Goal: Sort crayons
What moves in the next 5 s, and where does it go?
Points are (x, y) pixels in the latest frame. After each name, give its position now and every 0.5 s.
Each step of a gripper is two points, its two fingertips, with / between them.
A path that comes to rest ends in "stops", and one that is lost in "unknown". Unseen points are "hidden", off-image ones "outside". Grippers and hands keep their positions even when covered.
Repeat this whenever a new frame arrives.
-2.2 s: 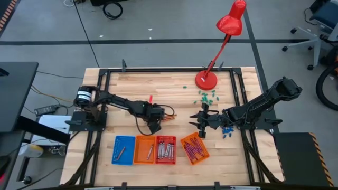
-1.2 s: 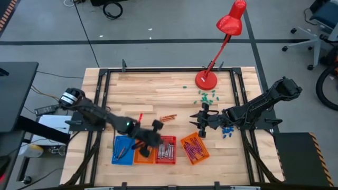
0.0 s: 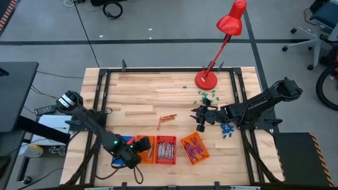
orange crayon: (168, 118) (168, 118) (168, 118) (168, 118) (168, 118) (168, 118) (168, 118) (174, 125) (178, 130) (180, 132) (180, 133)
orange crayon: (167, 120) (167, 120) (167, 120) (167, 120) (167, 120) hidden hidden (175, 130) (180, 136) stops
robot's left gripper: (145, 148)/(143, 149) (157, 134)/(155, 137) (165, 116)/(165, 119) (161, 121)/(162, 123) (159, 121)/(161, 123) (158, 122)/(161, 126) (156, 125)/(157, 126) (151, 123)/(151, 123) (132, 136)/(133, 136) (125, 151)/(128, 153) (143, 141)/(147, 144)
robot's right gripper: (190, 115)/(191, 111) (191, 116)/(192, 112) (192, 114)/(194, 110) (193, 115)/(194, 111) (192, 115)/(194, 111) (192, 116)/(194, 112) (192, 116)/(193, 112) (192, 116)/(193, 112) (189, 115)/(190, 110) (185, 114)/(186, 109) (185, 119)/(185, 114)

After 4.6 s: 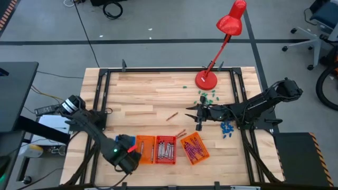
robot's left gripper: (124, 151)/(128, 153) (149, 137)/(152, 141) (167, 125)/(169, 128) (170, 115)/(172, 118) (170, 113)/(172, 116) (171, 114)/(173, 118) (171, 120)/(172, 123) (170, 122)/(170, 122) (169, 117)/(169, 119) (170, 112)/(170, 117) (170, 114)/(169, 119)
robot's right gripper: (185, 114)/(186, 109) (185, 120)/(185, 115) (187, 120)/(187, 115) (189, 123)/(190, 118) stops

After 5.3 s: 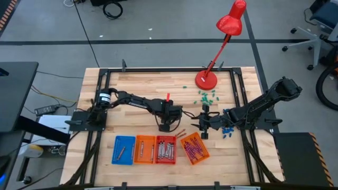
robot's left gripper: (168, 117)/(168, 120) (166, 121)/(166, 121) (158, 128)/(157, 128) (136, 147)/(134, 149) (128, 152)/(126, 154) (150, 138)/(149, 140) (175, 128)/(176, 132) (179, 128)/(181, 134) (179, 132)/(181, 137) (178, 127)/(179, 133) (174, 118)/(175, 124)

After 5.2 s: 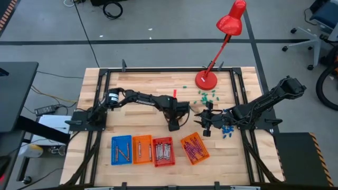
robot's left gripper: (173, 114)/(174, 120) (173, 115)/(174, 120) (174, 113)/(176, 118) (175, 110)/(176, 116) (174, 111)/(176, 116) (173, 112)/(174, 116) (173, 114)/(173, 114) (172, 129)/(172, 129) (146, 148)/(146, 148) (128, 146)/(128, 147) (121, 146)/(122, 147)

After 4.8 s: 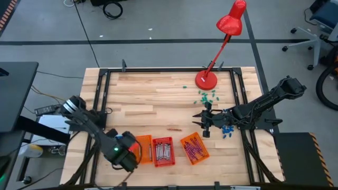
robot's left gripper: (123, 144)/(124, 145) (119, 148)/(121, 150) (133, 135)/(137, 139) (158, 121)/(160, 125) (174, 122)/(174, 126) (177, 126)/(177, 131) (173, 129)/(173, 131) (164, 124)/(164, 125) (148, 132)/(148, 132) (123, 146)/(122, 147) (121, 148)/(119, 149)

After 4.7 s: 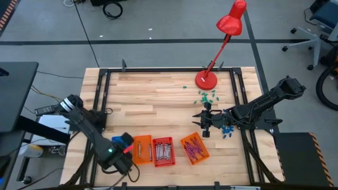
robot's left gripper: (120, 149)/(119, 150) (122, 147)/(119, 149) (138, 129)/(136, 133) (140, 108)/(140, 111) (145, 102)/(145, 103) (143, 106)/(143, 106) (134, 106)/(134, 106) (131, 113)/(131, 113) stops
robot's right gripper: (192, 122)/(193, 117) (192, 121)/(193, 117) (195, 119)/(195, 114) (202, 98)/(203, 94) (207, 89)/(208, 86) (210, 90)/(211, 87) (214, 87)/(215, 84) stops

